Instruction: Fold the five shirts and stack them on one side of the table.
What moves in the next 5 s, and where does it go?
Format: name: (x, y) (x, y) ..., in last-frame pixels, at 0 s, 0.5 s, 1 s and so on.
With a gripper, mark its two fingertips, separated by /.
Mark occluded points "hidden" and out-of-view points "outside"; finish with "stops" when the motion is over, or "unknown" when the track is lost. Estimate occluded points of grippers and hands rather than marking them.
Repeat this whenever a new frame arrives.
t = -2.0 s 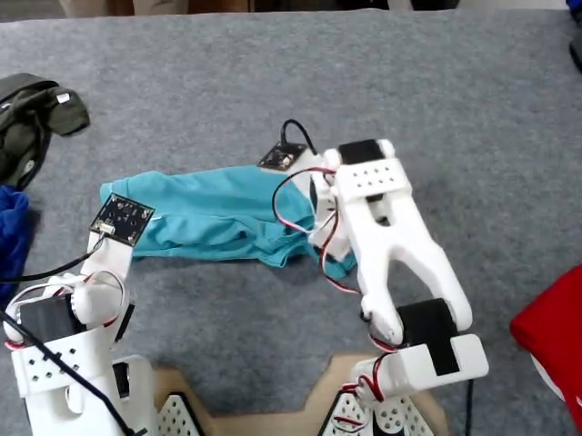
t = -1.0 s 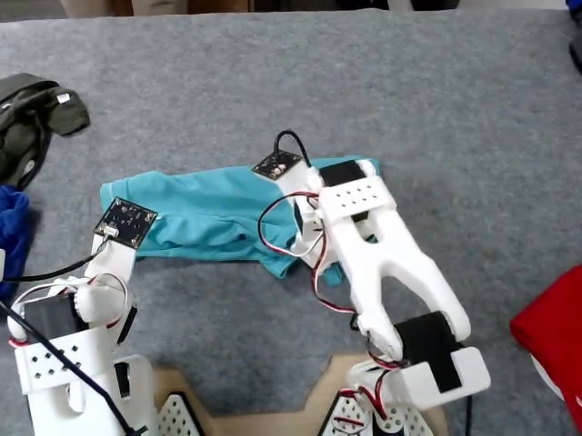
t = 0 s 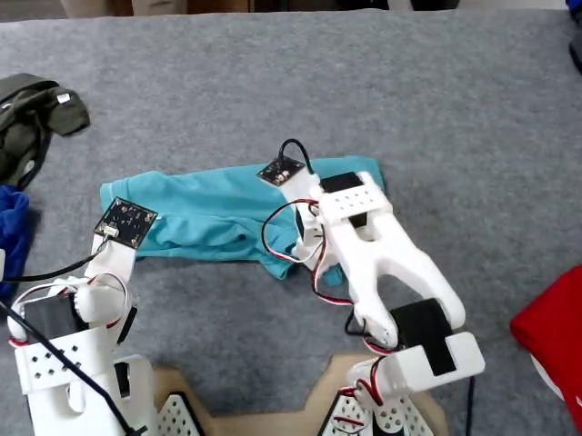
teal shirt: (252, 214) (252, 214) (252, 214) (252, 214) (252, 214) (252, 214) (250, 212) (245, 205) stops
right gripper: (312, 263)/(319, 271) (326, 239)/(333, 246) (325, 207)/(334, 215) (315, 212)/(329, 225) (302, 255)/(318, 271) (308, 266)/(318, 275) (320, 246)/(328, 252) (319, 203)/(326, 209) (312, 174)/(321, 181) (307, 174)/(320, 186) (302, 186)/(317, 201)

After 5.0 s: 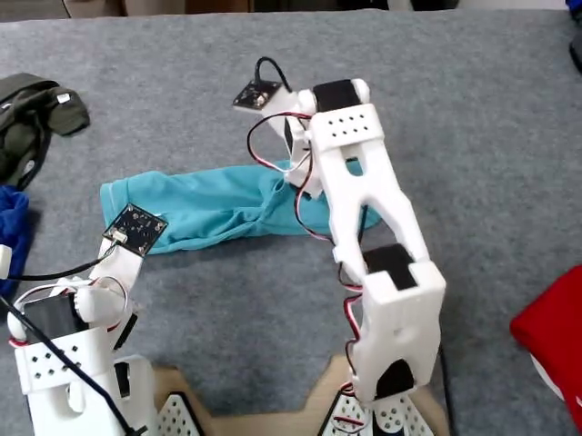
teal shirt: (243, 202) (243, 202) (245, 203) (246, 203) (246, 203) (246, 203) (246, 203) (243, 205) (229, 211) (205, 207) (210, 201)
left gripper: (120, 338)/(110, 333) (120, 338)/(110, 333) (120, 338)/(110, 333) (119, 331)/(108, 328) (124, 292)/(101, 294) (140, 230)/(92, 243) (148, 227)/(97, 244) (150, 243)/(109, 255) (125, 248)/(110, 254) (99, 218)/(89, 224) (152, 191)/(143, 195)
right gripper: (302, 186)/(317, 201) (285, 211)/(300, 225) (356, 190)/(370, 206) (376, 164)/(391, 180) (384, 152)/(400, 168) (404, 158)/(420, 174) (424, 191)/(438, 208) (428, 200)/(442, 217) (431, 216)/(445, 233) (431, 229)/(444, 245) (443, 235)/(456, 251)

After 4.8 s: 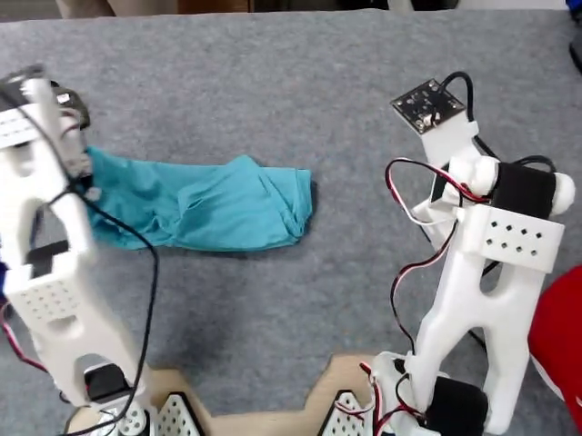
teal shirt: (195, 201) (233, 202) (248, 199) (252, 199) (256, 200) (260, 200) (246, 206) (240, 206) stops
left gripper: (95, 195)/(85, 201) (238, 185)/(228, 185) (292, 198)/(282, 194) (270, 192)/(250, 192) (249, 186)/(218, 190) (227, 180)/(185, 187) (202, 228)/(184, 231) (191, 231)/(180, 234) (194, 184)/(173, 184) (179, 213)/(164, 214) (179, 223)/(166, 224)
right gripper: (430, 231)/(444, 247) (463, 241)/(475, 258) (479, 253)/(490, 270) (446, 233)/(458, 250) (412, 213)/(426, 230) (378, 193)/(394, 210) (310, 153)/(328, 169) (275, 148)/(296, 165) (274, 144)/(294, 161) (270, 151)/(290, 167) (278, 165)/(298, 181)

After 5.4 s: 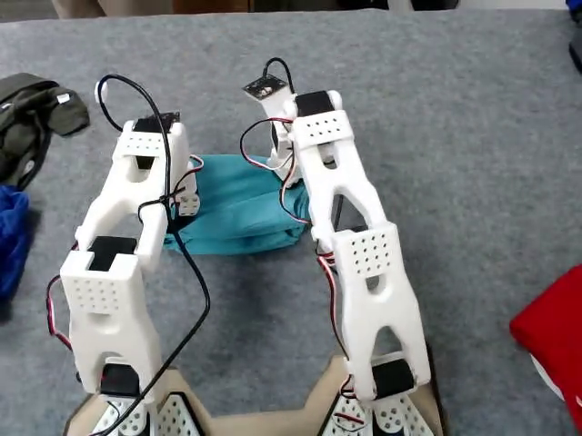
left gripper: (179, 230)/(168, 232) (176, 207)/(165, 208) (177, 183)/(166, 183) (184, 179)/(173, 179) (186, 181)/(175, 180) (193, 170)/(164, 170) (150, 178)/(114, 180) (129, 207)/(94, 213) (118, 239)/(84, 252) (111, 258)/(78, 275) (105, 259)/(73, 277)
right gripper: (285, 177)/(305, 193) (282, 163)/(302, 179) (274, 187)/(292, 197) (275, 218)/(288, 224) (286, 224)/(298, 230) (269, 220)/(280, 226) (278, 242)/(289, 248) (286, 251)/(296, 257) (291, 254)/(301, 261) (287, 252)/(295, 262) (268, 246)/(271, 265)

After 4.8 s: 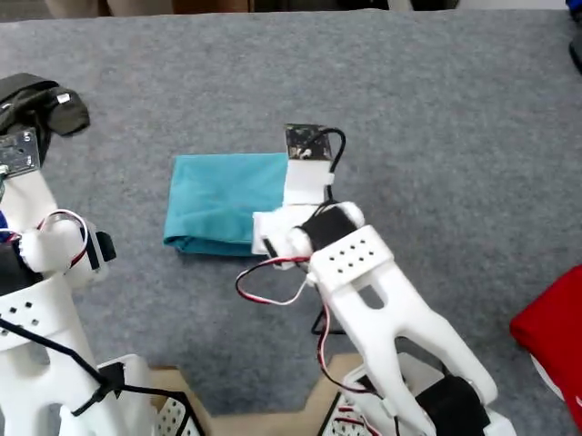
teal shirt: (239, 204) (239, 204) (239, 204) (239, 204) (239, 204) (239, 204) (249, 199) (280, 194) (395, 188) (499, 212) (568, 237)
left gripper: (111, 258)/(78, 275) (96, 260)/(65, 279) (92, 260)/(63, 281) (90, 261)/(61, 282) (90, 261)/(61, 282) (90, 261)/(61, 282) (87, 253)/(57, 273) (84, 246)/(54, 266) stops
right gripper: (276, 245)/(281, 259) (256, 246)/(256, 274) (256, 239)/(251, 265) (256, 228)/(247, 257) (260, 232)/(251, 260) (257, 242)/(253, 253) (283, 229)/(279, 240) (326, 214)/(323, 225) (445, 189)/(440, 199) (546, 212)/(544, 222) outside

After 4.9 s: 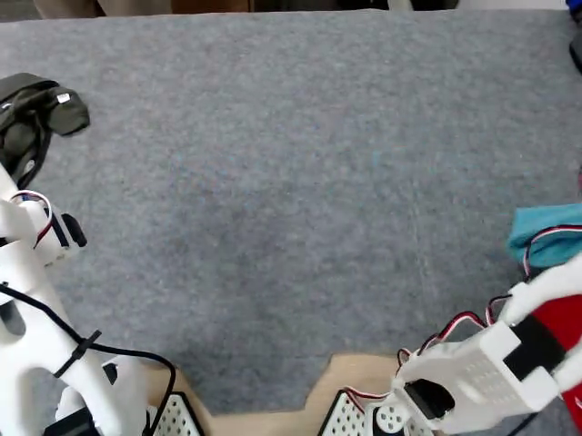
teal shirt: (566, 242) (577, 218) (572, 254) (576, 272) hidden (579, 332) (576, 343) (575, 345) stops
left gripper: (84, 245)/(53, 265) (83, 245)/(53, 265) (83, 245)/(53, 265) (83, 245)/(53, 265) (83, 245)/(53, 265) (83, 245)/(53, 265) (92, 243)/(61, 262) (148, 238)/(113, 250) (249, 245)/(212, 241) (328, 249)/(292, 234) (304, 224)/(266, 214)

